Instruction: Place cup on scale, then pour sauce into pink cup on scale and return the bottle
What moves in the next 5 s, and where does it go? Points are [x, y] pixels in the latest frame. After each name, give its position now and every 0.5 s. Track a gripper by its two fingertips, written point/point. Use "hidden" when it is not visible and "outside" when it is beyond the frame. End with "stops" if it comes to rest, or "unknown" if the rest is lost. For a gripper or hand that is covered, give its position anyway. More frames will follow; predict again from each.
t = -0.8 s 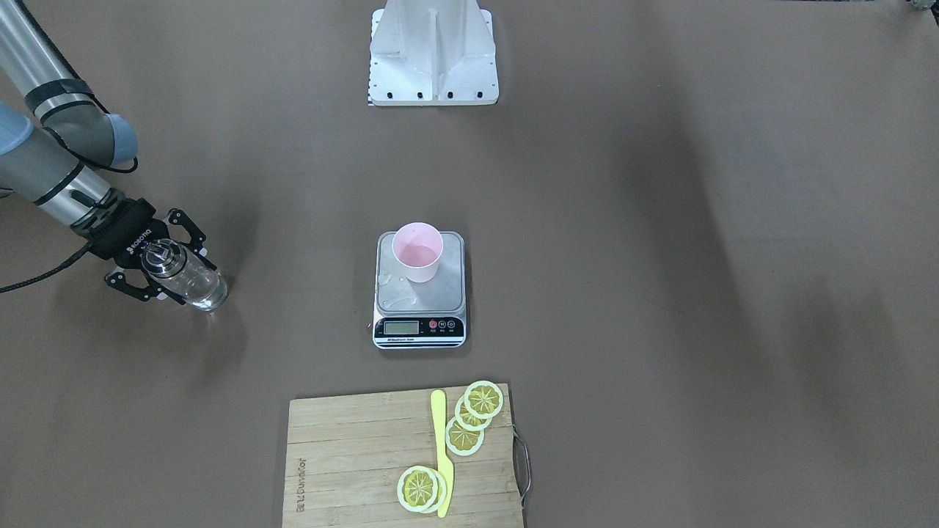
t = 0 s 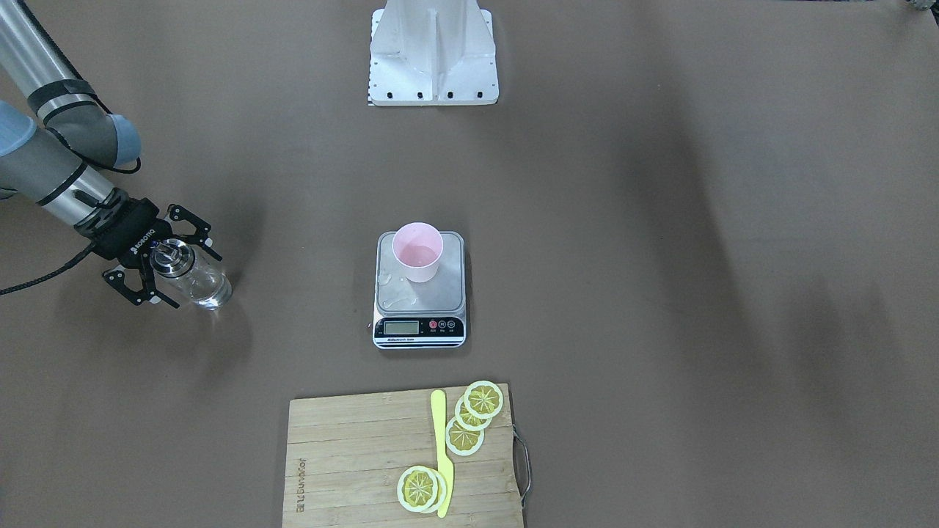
robot's right gripper: [218, 262]/[178, 305] [202, 249]/[162, 291] [157, 235]/[112, 274] [47, 263]/outside outside outside outside outside outside outside outside

